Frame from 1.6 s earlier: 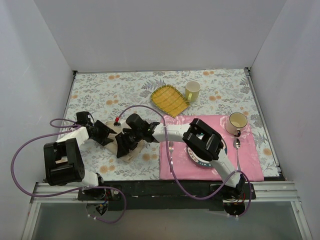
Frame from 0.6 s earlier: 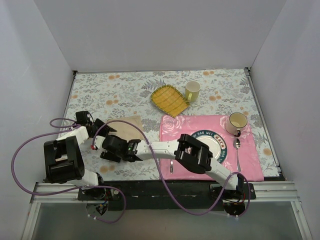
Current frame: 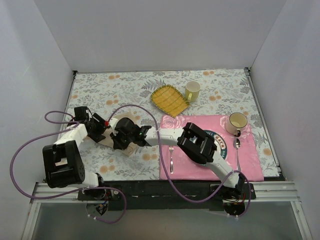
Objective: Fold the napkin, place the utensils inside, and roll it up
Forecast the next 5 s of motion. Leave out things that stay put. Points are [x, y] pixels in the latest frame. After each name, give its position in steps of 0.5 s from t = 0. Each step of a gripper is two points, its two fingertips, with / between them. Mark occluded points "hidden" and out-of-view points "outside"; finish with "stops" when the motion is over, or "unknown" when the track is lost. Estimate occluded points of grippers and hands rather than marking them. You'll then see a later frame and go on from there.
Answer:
beige napkin: [121, 134] [123, 138] [126, 143] [127, 143] [126, 141] [126, 140] [130, 141] stops
robot's left gripper: [105, 136]/[112, 127] [98, 139]/[106, 129] [107, 150]/[112, 142] [111, 145]/[113, 143] [113, 144]/[114, 142] [113, 144]/[115, 141] [109, 138]/[118, 128] [115, 141]/[119, 134] [115, 140]/[118, 136] [118, 138]/[120, 134] [120, 138]/[122, 134]
robot's right gripper: [116, 147]/[116, 147] [118, 153]/[118, 153] [119, 153]/[119, 153] [116, 153]/[120, 151] [115, 158]/[121, 147] [120, 147]/[120, 147] [122, 147]/[122, 147] [123, 149]/[123, 149] [123, 149]/[123, 149] [123, 149]/[123, 149] [121, 151]/[126, 148]

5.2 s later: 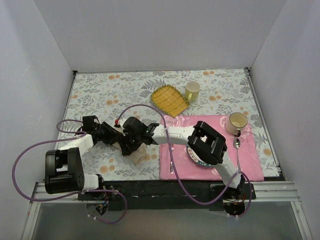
beige napkin: [130, 143] [128, 142] [125, 142] [123, 142] [126, 141] [128, 140] [127, 140] [126, 139] [129, 139] [127, 146] [125, 146]
robot's left gripper: [120, 138]/[122, 134] [120, 139]/[122, 135] [118, 139]/[121, 135] [106, 132]/[115, 121] [108, 145]/[116, 134] [116, 140]/[118, 137] [117, 140]/[119, 137] [116, 140]/[119, 137] [110, 139]/[120, 128] [115, 135]/[122, 125] [116, 136]/[123, 127]
robot's right gripper: [123, 154]/[130, 148] [122, 156]/[127, 144] [120, 151]/[123, 146] [121, 148]/[122, 146] [123, 146]/[124, 145] [123, 146]/[125, 145] [118, 153]/[125, 143] [124, 145]/[126, 143] [124, 144]/[126, 144] [122, 150]/[124, 150] [119, 152]/[125, 148]

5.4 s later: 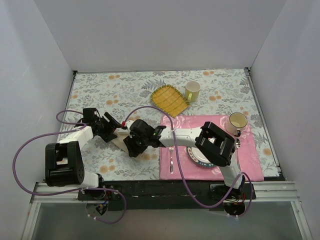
beige napkin: [127, 145] [126, 144] [125, 145] [125, 145] [126, 144] [129, 145] [131, 147] [131, 147] [132, 146] [134, 142] [135, 142]
robot's left gripper: [116, 136]/[123, 127] [109, 131]/[119, 120] [103, 140]/[111, 127] [105, 144]/[114, 130] [107, 146]/[116, 132] [114, 145]/[122, 133] [120, 141]/[122, 138] [120, 140]/[122, 138] [117, 140]/[122, 135] [115, 133]/[124, 124] [123, 129]/[130, 120]
robot's right gripper: [130, 155]/[136, 150] [130, 152]/[136, 144] [120, 153]/[125, 142] [125, 151]/[128, 143] [125, 148]/[127, 144] [127, 146]/[129, 145] [127, 147]/[130, 146] [121, 151]/[129, 142] [127, 146]/[130, 143] [130, 144]/[133, 143] [131, 143]/[133, 143]

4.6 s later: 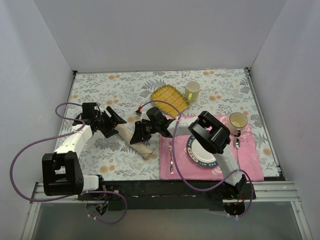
beige napkin: [134, 141] [135, 142] [138, 139] [140, 140] [140, 138] [139, 139] [138, 141] [139, 140] [138, 137] [136, 139] [138, 142]
robot's left gripper: [118, 131]/[126, 122] [124, 129]/[130, 120] [125, 129]/[131, 120] [124, 129]/[131, 120] [123, 128]/[130, 119] [114, 125]/[123, 115] [111, 132]/[120, 121] [113, 131]/[123, 120] [115, 128]/[124, 117] [122, 129]/[130, 118] [129, 135]/[136, 124]
robot's right gripper: [131, 143]/[133, 143] [131, 143]/[133, 143] [134, 145]/[141, 140] [141, 147]/[147, 141] [145, 146]/[151, 139] [136, 144]/[143, 132] [139, 143]/[144, 133] [141, 138]/[142, 135] [136, 139]/[138, 137] [136, 142]/[138, 142] [135, 142]/[137, 142]

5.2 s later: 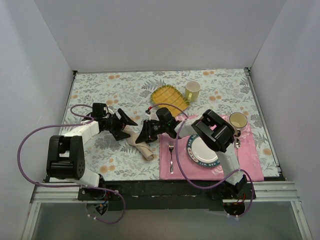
robot's left gripper: [130, 135]/[137, 125] [131, 137]/[138, 126] [130, 134]/[138, 123] [130, 128]/[138, 118] [129, 123]/[137, 113] [132, 122]/[139, 112] [132, 124]/[139, 114] [132, 126]/[140, 116] [133, 125]/[140, 116] [131, 120]/[136, 112] [130, 118]/[132, 115]
robot's right gripper: [136, 142]/[137, 143] [135, 141]/[140, 139] [135, 144]/[140, 140] [139, 143]/[141, 141] [139, 143]/[141, 143] [136, 144]/[142, 142] [139, 146]/[146, 143] [141, 148]/[149, 145] [137, 147]/[146, 144] [138, 144]/[145, 139] [137, 140]/[138, 139]

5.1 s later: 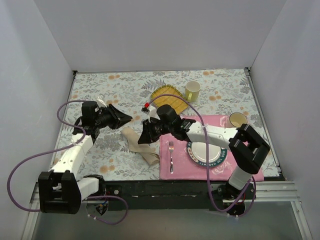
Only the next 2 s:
robot's left gripper: [131, 119]/[132, 117] [132, 131]/[133, 129] [130, 129]/[131, 128] [129, 129]/[131, 127] [125, 125]/[129, 121]
robot's right gripper: [138, 142]/[139, 141] [142, 151]/[142, 151] [143, 154]/[143, 154] [140, 151]/[140, 151] [141, 150]/[141, 150]

